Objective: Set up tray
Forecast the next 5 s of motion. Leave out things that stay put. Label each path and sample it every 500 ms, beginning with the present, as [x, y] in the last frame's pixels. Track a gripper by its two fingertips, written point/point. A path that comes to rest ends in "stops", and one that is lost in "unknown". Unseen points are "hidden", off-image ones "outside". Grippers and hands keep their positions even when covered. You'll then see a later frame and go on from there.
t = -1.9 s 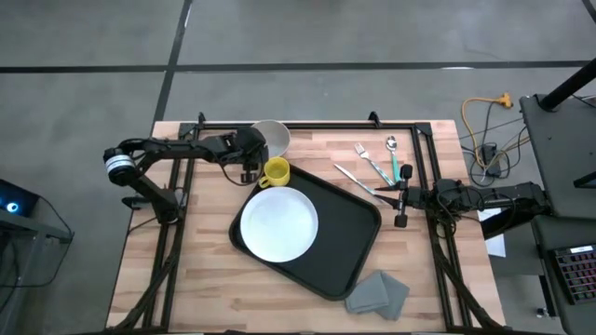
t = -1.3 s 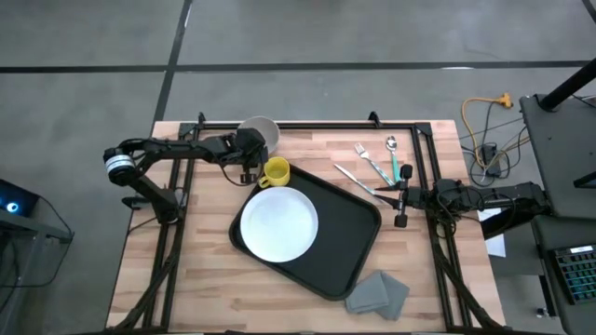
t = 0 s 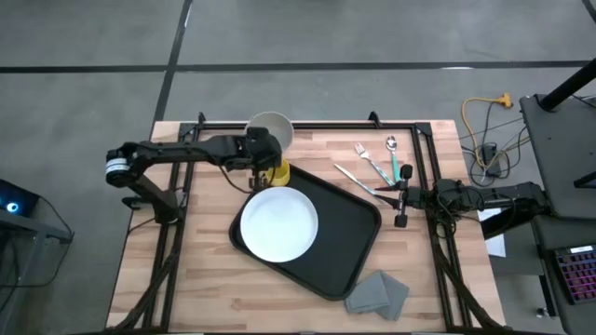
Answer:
light grey bowl: [269, 134] [273, 150] [278, 167] [282, 178] [286, 197] [282, 209] [278, 217] stops
robot's left gripper: [269, 156]/[269, 156] [271, 174]/[271, 174] [274, 190]/[274, 190] [276, 200]/[276, 200] [279, 221]/[279, 221] [274, 237]/[274, 237] [274, 242]/[274, 242] stops

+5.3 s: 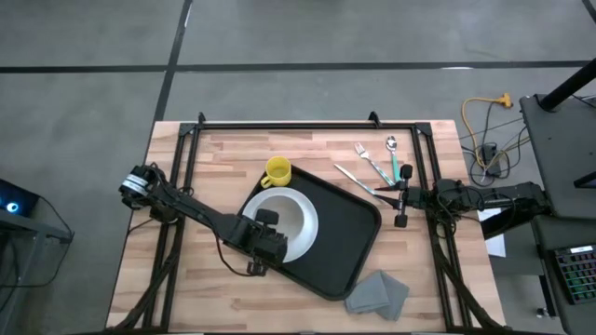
robot's left gripper: [276, 241]/[274, 248] [280, 241]/[279, 248] [282, 239]/[279, 247] [274, 246]/[270, 253] [251, 236]/[247, 243] [238, 226]/[236, 234] [230, 220]/[227, 228] [222, 215]/[219, 224] [214, 212]/[212, 221] [213, 212]/[211, 220] [221, 219]/[219, 227]

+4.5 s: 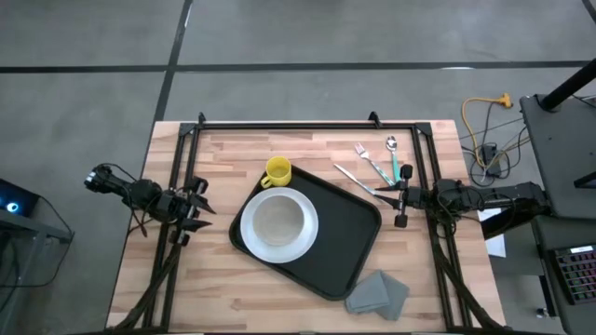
robot's left gripper: [213, 212]/[211, 220] [221, 219]/[219, 227] [226, 224]/[223, 231] [227, 224]/[224, 232] [230, 227]/[227, 234] [233, 229]/[230, 236] [218, 250]/[212, 256] [188, 261]/[180, 265] [185, 259]/[178, 264] [186, 260]/[179, 264] [189, 262]/[182, 266]
robot's right gripper: [374, 194]/[374, 191] [374, 194]/[374, 191] [374, 194]/[374, 191] [374, 194]/[374, 191] [374, 194]/[374, 191] [374, 192]/[375, 189] [376, 190]/[376, 187] [377, 188]/[378, 185] [378, 183]/[378, 180] stops

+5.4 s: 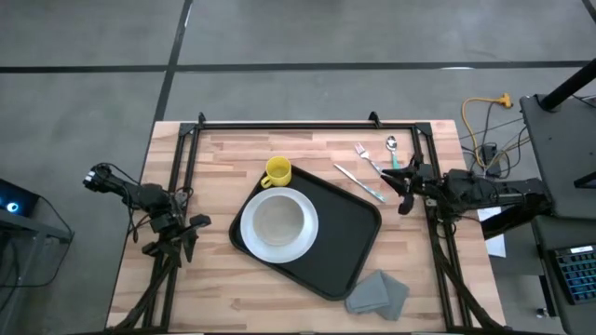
robot's right gripper: [380, 175]/[381, 172] [378, 169]/[379, 166] [369, 200]/[369, 196] [375, 222]/[374, 218] [386, 247]/[385, 243] [390, 266]/[388, 262] [397, 293]/[394, 289] [410, 300]/[408, 296] [414, 302]/[412, 298] [408, 298]/[406, 295] [409, 300]/[406, 295]

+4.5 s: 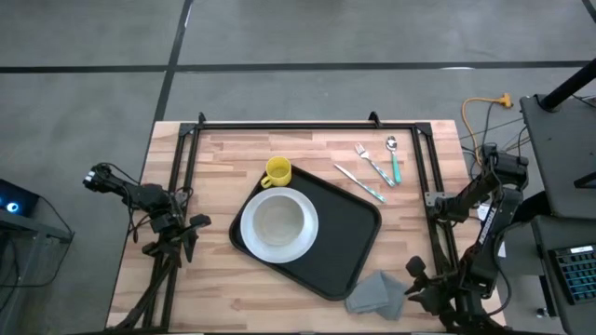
grey cloth napkin: [378, 295] [378, 295] [378, 295] [378, 295] [378, 295] [377, 295] [376, 296] [380, 298] [378, 278] [365, 227] [354, 197]
robot's right gripper: [408, 298]/[406, 295] [409, 300]/[406, 295] [410, 309]/[400, 298] [402, 307]/[393, 297] [387, 306]/[380, 298] [383, 303]/[377, 296] [379, 300]/[377, 297] [380, 302]/[380, 302] [380, 267]/[380, 267] [378, 213]/[378, 213] [364, 178]/[364, 178]

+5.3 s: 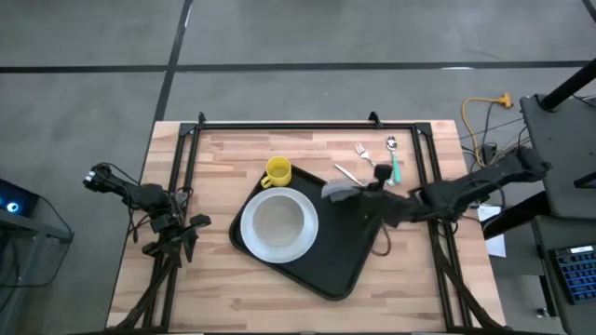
grey cloth napkin: [343, 192] [344, 205] [342, 220] [342, 229] [342, 233] [342, 235] [342, 237] [342, 237] [341, 241] [340, 246] [341, 250]
robot's right gripper: [352, 188]/[352, 188] [342, 216]/[342, 216] [342, 242]/[342, 242] [342, 254]/[342, 254] [344, 259]/[344, 258] [348, 268]/[346, 262] [350, 274]/[345, 262] [347, 252]/[345, 240] [345, 252]/[345, 241] [347, 259]/[346, 247] [344, 263]/[344, 251]

